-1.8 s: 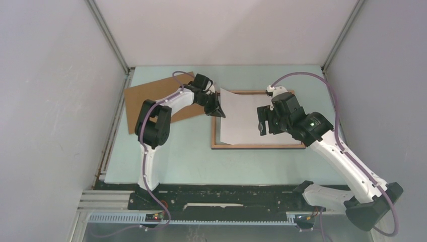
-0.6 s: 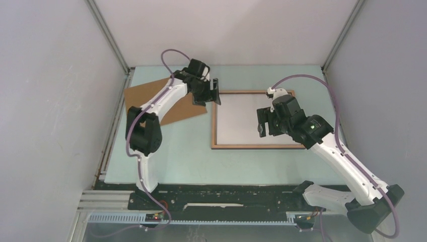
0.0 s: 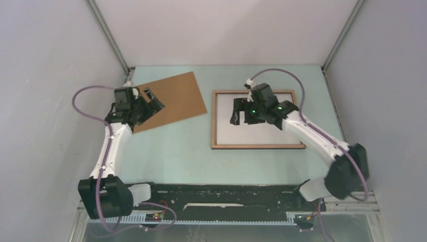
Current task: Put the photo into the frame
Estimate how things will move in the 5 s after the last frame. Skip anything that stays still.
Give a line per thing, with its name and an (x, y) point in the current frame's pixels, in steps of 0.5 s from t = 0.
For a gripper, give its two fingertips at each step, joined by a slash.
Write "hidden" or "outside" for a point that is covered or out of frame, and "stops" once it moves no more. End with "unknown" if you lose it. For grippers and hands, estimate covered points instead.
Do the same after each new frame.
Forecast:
brown backing board: (163, 102) (163, 102) (163, 102) (163, 102) (163, 102) (159, 102) (156, 101) (156, 105) stops
robot's left gripper: (149, 116)/(163, 106) (139, 125)/(146, 110) (141, 120)/(148, 106) (142, 121)/(148, 107) (142, 121)/(148, 107) (143, 121)/(149, 107) (146, 119)/(152, 105) (162, 114)/(172, 103) (154, 113)/(167, 103) (133, 122)/(142, 108) (112, 123)/(127, 114)
robot's right gripper: (231, 122)/(248, 120) (189, 99)/(204, 98) (190, 102)/(204, 104) (194, 104)/(208, 106) (192, 104)/(205, 107) (191, 102)/(198, 108) (189, 103)/(192, 107) (192, 111)/(192, 111) (194, 106)/(198, 110) (181, 113)/(188, 116) (182, 121)/(188, 123)

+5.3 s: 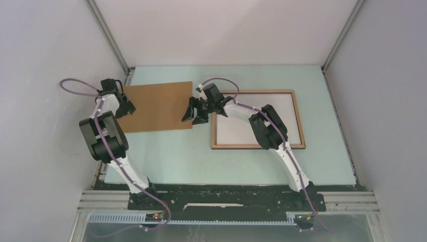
brown backing board: (156, 107) (154, 106) (153, 105) (154, 104) (158, 103) (167, 103) (170, 106) (170, 106) (170, 105) (171, 104) (173, 101)
robot's left gripper: (115, 123)/(130, 114) (129, 129)/(142, 120) (132, 130)/(145, 120) (132, 130)/(145, 120) (138, 119)/(152, 110) (157, 106)/(172, 99) (166, 113)/(185, 112) (173, 113)/(191, 123) (186, 114)/(200, 128) (183, 111)/(194, 120) (185, 109)/(189, 112)
robot's right gripper: (184, 120)/(193, 123) (187, 120)/(197, 125) (182, 119)/(188, 126) (183, 120)/(184, 121) (190, 118)/(190, 118) (203, 116)/(203, 116) (206, 117)/(206, 117) (207, 116)/(207, 116) (207, 114)/(207, 114) (206, 113)/(206, 113) (207, 110)/(207, 110)

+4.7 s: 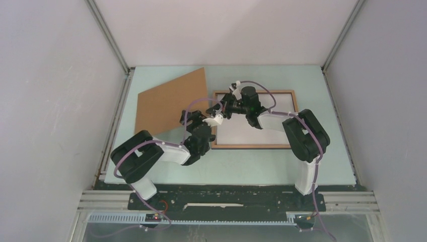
brown backing board: (171, 103) (173, 100) (171, 92) (156, 94) (157, 77) (166, 92) (174, 107) (179, 114) (179, 112) (182, 114) (186, 120)
robot's left gripper: (183, 110)/(193, 117) (186, 107)/(188, 109) (185, 104)/(185, 104) (169, 102)/(169, 102) (157, 87)/(157, 87) (163, 81)/(163, 81) (172, 81)/(172, 81) (176, 77)/(176, 77) (177, 76)/(177, 76) (177, 80)/(177, 80) (185, 87)/(185, 87)
robot's right gripper: (206, 112)/(206, 112) (207, 107)/(207, 107) (207, 102)/(209, 105) (239, 87)/(244, 90) (238, 104)/(246, 106) (235, 113)/(243, 115) (215, 124)/(224, 124) (191, 130)/(206, 127) (206, 121)/(219, 117) (211, 107)/(216, 104) (212, 113)/(210, 108)

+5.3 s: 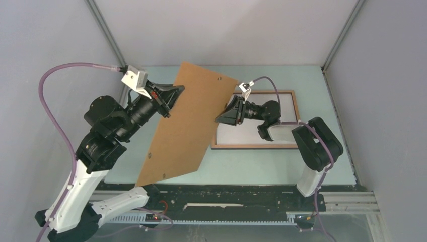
brown backing board: (188, 123) (192, 122) (200, 122) (219, 117) (243, 112) (261, 113) (264, 114) (263, 112) (260, 111) (258, 110) (256, 110)
robot's left gripper: (183, 84)/(183, 84) (176, 77)/(176, 77) (182, 71)/(182, 71) (175, 76)/(185, 70) (162, 91)/(177, 83) (185, 106)/(198, 100) (199, 112)/(207, 106) (204, 128)/(210, 122) (209, 132)/(214, 128) stops
robot's right gripper: (215, 119)/(214, 116) (226, 125)/(225, 124) (235, 130)/(235, 130) (244, 125)/(244, 125) (264, 118)/(264, 118) (276, 126)/(276, 126) (278, 122)/(278, 122) (271, 122)/(271, 122) (270, 122)/(270, 122) (266, 121)/(266, 121) (264, 123)/(264, 124)

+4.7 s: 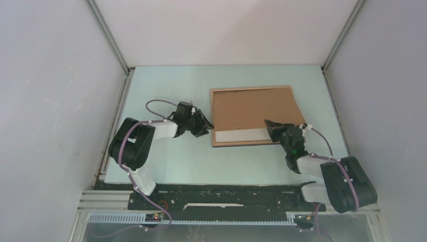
brown backing board: (257, 109) (256, 110) (255, 112) (255, 116) (255, 116) (255, 116) (254, 117) (252, 120) stops
robot's left gripper: (208, 132)/(214, 128) (209, 131)/(214, 127) (209, 131)/(213, 128) (209, 131)/(213, 128) (205, 130)/(211, 127) (199, 119)/(208, 115) (186, 105)/(196, 100) (184, 105)/(194, 99) (194, 108)/(202, 100) (197, 116)/(202, 111) (200, 119)/(204, 115)
robot's right gripper: (266, 121)/(266, 121) (264, 123)/(264, 127) (260, 125)/(263, 134) (258, 128)/(264, 138) (254, 126)/(263, 133) (238, 123)/(250, 126) (215, 140)/(226, 139) (210, 147)/(221, 145) (211, 146)/(223, 146) (219, 113)/(221, 114) (217, 118)/(217, 118)

